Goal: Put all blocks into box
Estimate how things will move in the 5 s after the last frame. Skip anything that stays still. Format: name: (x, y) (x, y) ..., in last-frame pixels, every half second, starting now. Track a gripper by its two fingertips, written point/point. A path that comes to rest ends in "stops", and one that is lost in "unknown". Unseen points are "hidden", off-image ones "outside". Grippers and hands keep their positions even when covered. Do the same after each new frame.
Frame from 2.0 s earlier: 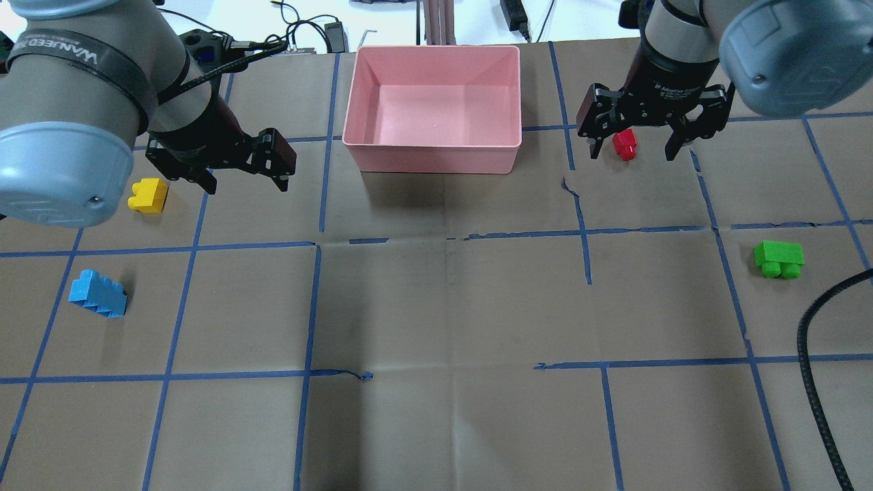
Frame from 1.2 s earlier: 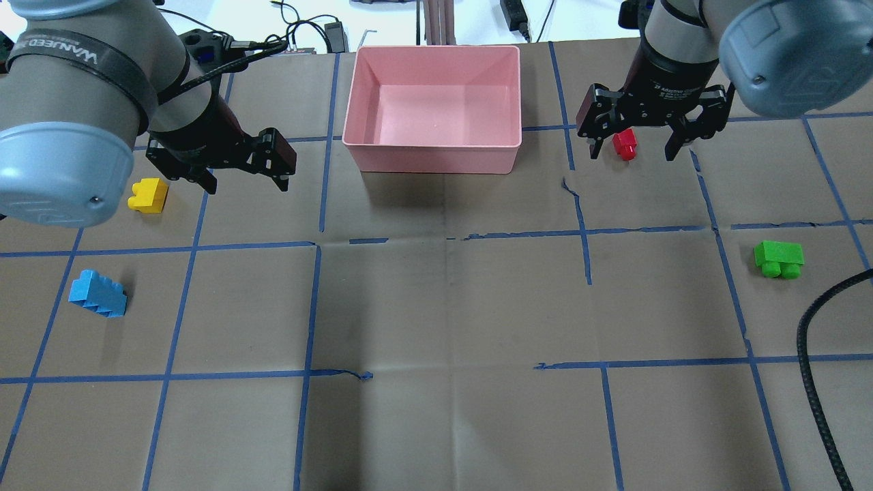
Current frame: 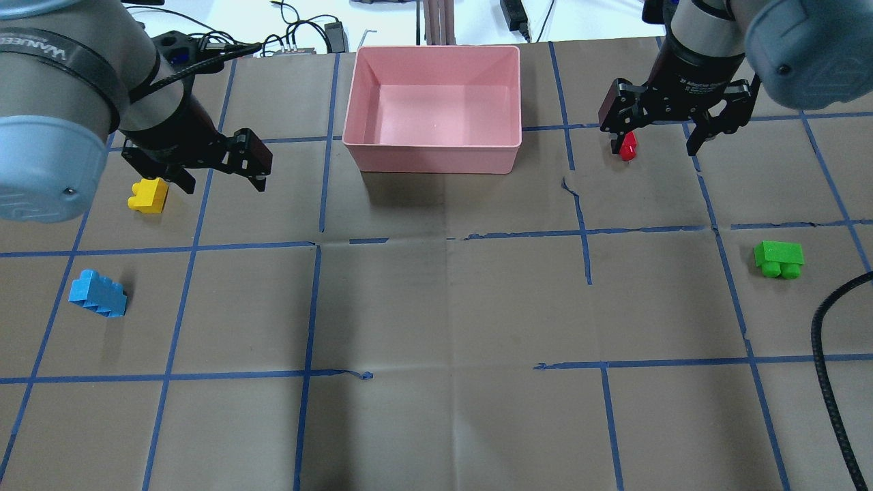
blue block: (98, 293) (98, 293) (98, 293) (98, 293) (98, 293) (98, 293) (98, 293) (86, 301) (71, 285) (128, 217) (195, 147)
green block: (779, 259) (779, 259) (779, 259) (779, 259) (779, 259) (779, 259) (779, 259) (779, 259) (779, 259) (793, 236) (817, 202)
robot's left gripper: (196, 188)/(260, 186) (112, 189)/(174, 188) (44, 231)/(101, 227) (32, 245)/(85, 240) (52, 261)/(102, 256) (68, 275)/(116, 270) (74, 292)/(120, 285) (73, 304)/(97, 302) (62, 289)/(82, 288) (103, 218)/(124, 221) (183, 147)/(202, 152)
robot's right gripper: (615, 150)/(684, 152) (661, 142)/(730, 147) (777, 145)/(849, 151) (836, 175)/outside (795, 218)/(855, 223) (769, 236)/(823, 239) (758, 246)/(810, 250) (751, 257)/(802, 261) (753, 259)/(799, 263) (761, 255)/(798, 259) (792, 201)/(834, 204)

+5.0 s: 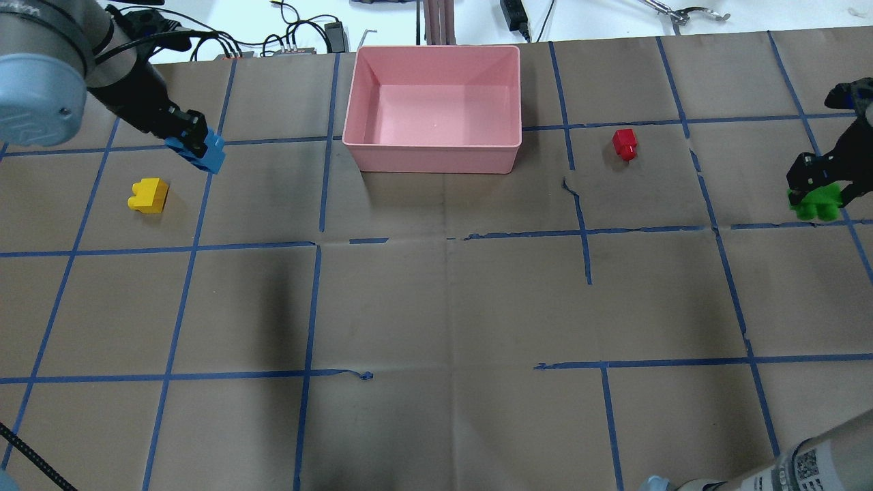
blue block: (195, 147) (267, 101) (344, 82) (386, 88) (420, 117) (413, 120) stops
green block: (817, 202) (821, 130) (749, 108) (732, 106) (728, 105) (720, 102) (667, 87) (564, 81) (483, 94) (473, 92) (464, 114)
robot's left gripper: (183, 147)/(202, 152) (257, 99)/(277, 101) (333, 82)/(353, 81) (380, 81)/(399, 80) (405, 98)/(426, 98) (379, 88)/(425, 88) (265, 94)/(317, 95) (185, 136)/(239, 137) (110, 146)/(163, 146) (84, 156)/(136, 152) (95, 165)/(143, 160)
robot's right gripper: (792, 201)/(834, 204) (792, 133)/(837, 133) (723, 112)/(769, 111) (704, 112)/(749, 109) (701, 111)/(745, 108) (693, 106)/(737, 103) (640, 92)/(682, 89) (536, 82)/(574, 79) (467, 95)/(501, 97) (446, 84)/(492, 88) (435, 100)/(480, 107)

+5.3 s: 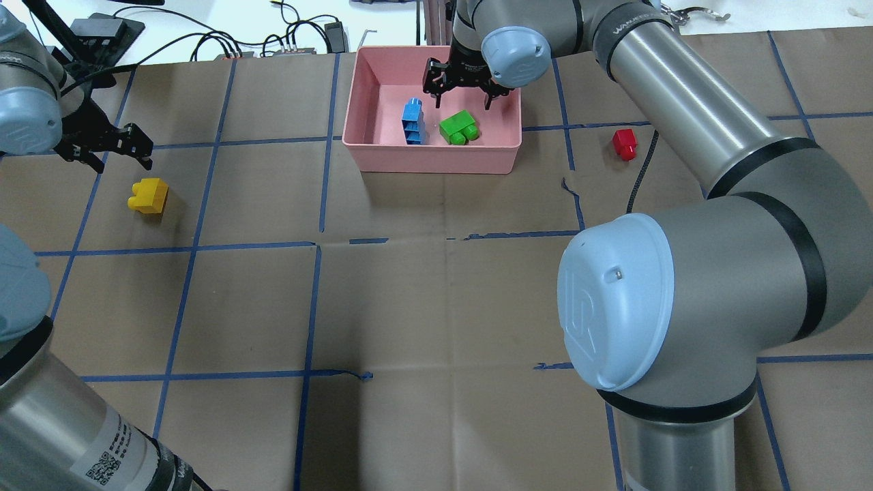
yellow block: (149, 195) (149, 195) (149, 195) (150, 196) (149, 195) (142, 186) (154, 167) (198, 143) (252, 119) (305, 87) (348, 80)
red block: (625, 143) (625, 143) (625, 143) (625, 143) (625, 143) (625, 143) (625, 143) (625, 143) (630, 145) (635, 129) (652, 97)
robot's left gripper: (102, 169)/(147, 165) (120, 180)/(161, 178) (127, 191)/(167, 188) (132, 195)/(169, 192) (137, 198)/(164, 196) (126, 186)/(154, 184) (135, 173)/(165, 171) (184, 144)/(217, 143) (238, 118)/(271, 117) (291, 82)/(324, 81) (332, 80)/(364, 76)
robot's right gripper: (439, 104)/(484, 107) (459, 94)/(506, 94) (533, 68)/(583, 70) (613, 78)/(663, 74) (624, 117)/(671, 114) (614, 142)/(656, 135) (610, 155)/(648, 146) (612, 152)/(645, 148) (618, 151)/(638, 149) (622, 142)/(638, 140) (637, 103)/(654, 101)

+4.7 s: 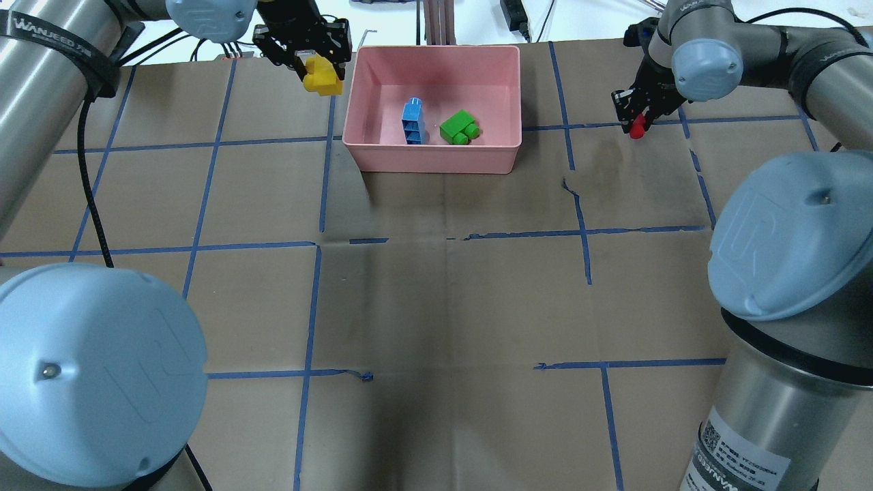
yellow block: (322, 76) (362, 82) (374, 83) (378, 101) (382, 118) stops
red block: (637, 124) (659, 83) (674, 71) (663, 72) (653, 73) (626, 73) (554, 71) (498, 81) (486, 90) (484, 93) (479, 98)
robot's left gripper: (306, 78)/(339, 76) (344, 82)/(375, 78) (358, 84)/(387, 81) (360, 82)/(389, 77) (359, 82)/(395, 74) (343, 71)/(388, 68) (275, 96)/(325, 97) (222, 149)/(280, 153) (225, 166)/(284, 168) (226, 173)/(287, 174) (223, 173)/(284, 175)
robot's right gripper: (625, 131)/(642, 129) (644, 92)/(662, 90) (656, 80)/(676, 77) (637, 82)/(658, 79) (635, 83)/(655, 81) (629, 83)/(649, 81) (552, 82)/(572, 81) (479, 89)/(497, 91) (463, 98)/(491, 101) (443, 97)/(489, 102) (437, 102)/(483, 111)

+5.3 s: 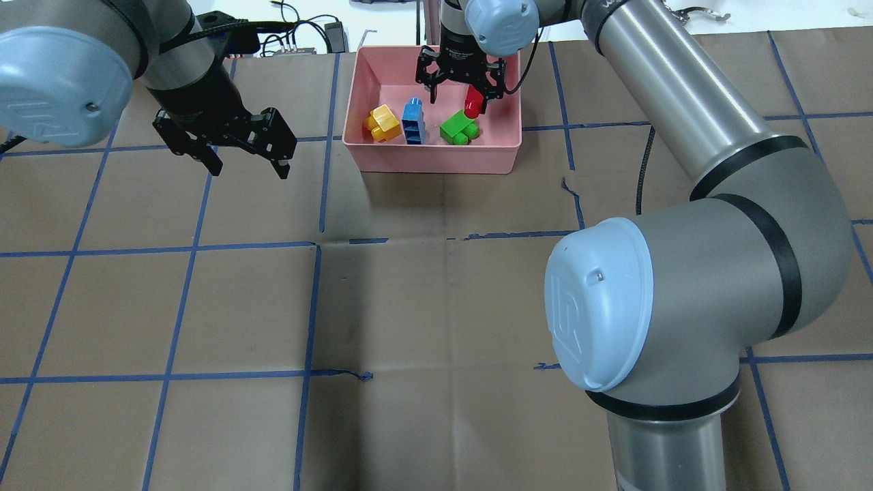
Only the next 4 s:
red block: (475, 101) (490, 116) (501, 125) stops
robot's right gripper: (436, 101)/(482, 111) (438, 94)/(485, 97) (436, 88)/(481, 80) (490, 68)/(537, 60) (553, 55)/(607, 49) (586, 101)/(651, 94) (609, 133)/(681, 126) (607, 145)/(679, 139) (607, 143)/(679, 138)

